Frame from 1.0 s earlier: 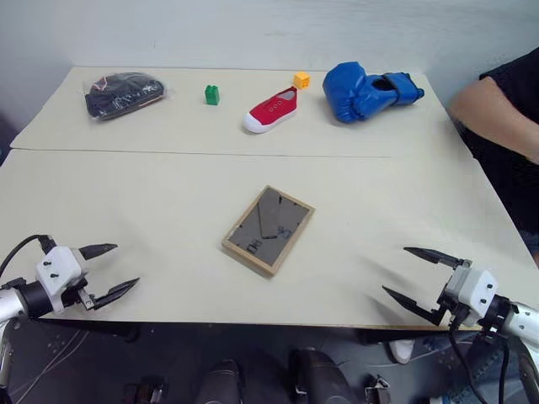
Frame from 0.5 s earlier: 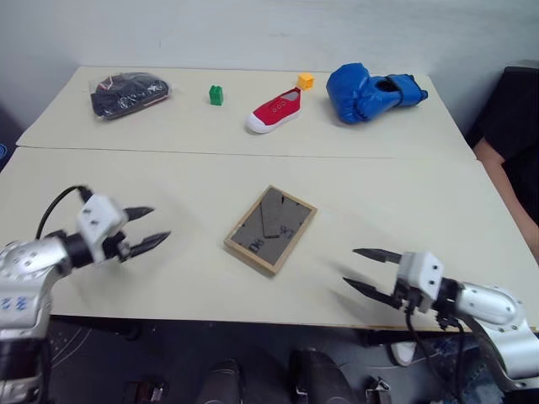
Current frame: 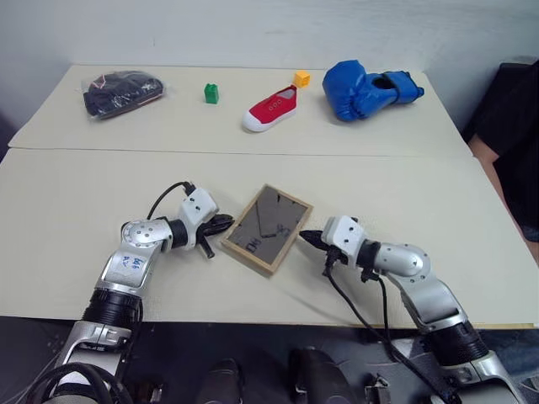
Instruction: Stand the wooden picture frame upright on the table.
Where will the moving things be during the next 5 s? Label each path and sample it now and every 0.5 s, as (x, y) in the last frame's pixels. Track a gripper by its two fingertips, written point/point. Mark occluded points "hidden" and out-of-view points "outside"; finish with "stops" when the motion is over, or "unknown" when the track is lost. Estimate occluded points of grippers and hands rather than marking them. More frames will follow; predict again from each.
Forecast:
wooden picture frame: (269, 230) (277, 233) (277, 233) (277, 233) (273, 231) (269, 229) (281, 217) (276, 214) (271, 228) (266, 235) (278, 231)
left gripper: (232, 218)/(234, 221) (243, 252)/(245, 256) (225, 261)/(223, 263) (258, 243)/(247, 251) (273, 240)/(264, 247) (267, 252)/(263, 255) (269, 248)/(264, 250) (267, 245)/(262, 247) (261, 254)/(256, 256) (254, 255)/(250, 258) (263, 238)/(255, 243)
right gripper: (299, 232)/(299, 235) (303, 224)/(303, 226) (319, 239)/(319, 242) (307, 239)/(307, 242) (302, 243)/(302, 246) (328, 250)/(327, 255) (270, 178)/(267, 230) (258, 203)/(263, 259) (294, 200)/(295, 253) (314, 182)/(311, 220) (291, 192)/(294, 212)

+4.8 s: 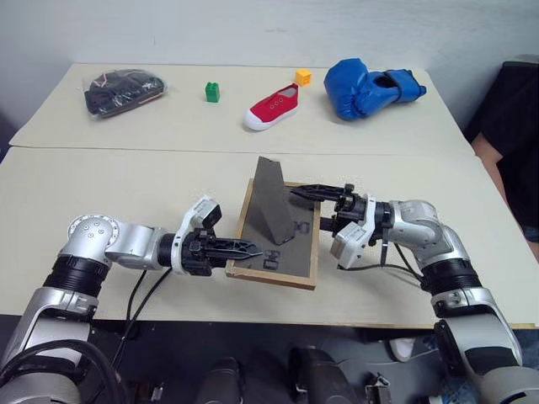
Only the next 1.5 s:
wooden picture frame: (276, 234) (280, 227) (296, 201) (311, 175)
left gripper: (263, 251)/(258, 254) (263, 219)/(252, 227) (227, 215)/(230, 237) (192, 212)/(207, 247)
right gripper: (290, 190)/(292, 218) (294, 194)/(296, 204) (295, 200)/(299, 205) (296, 207)/(302, 205)

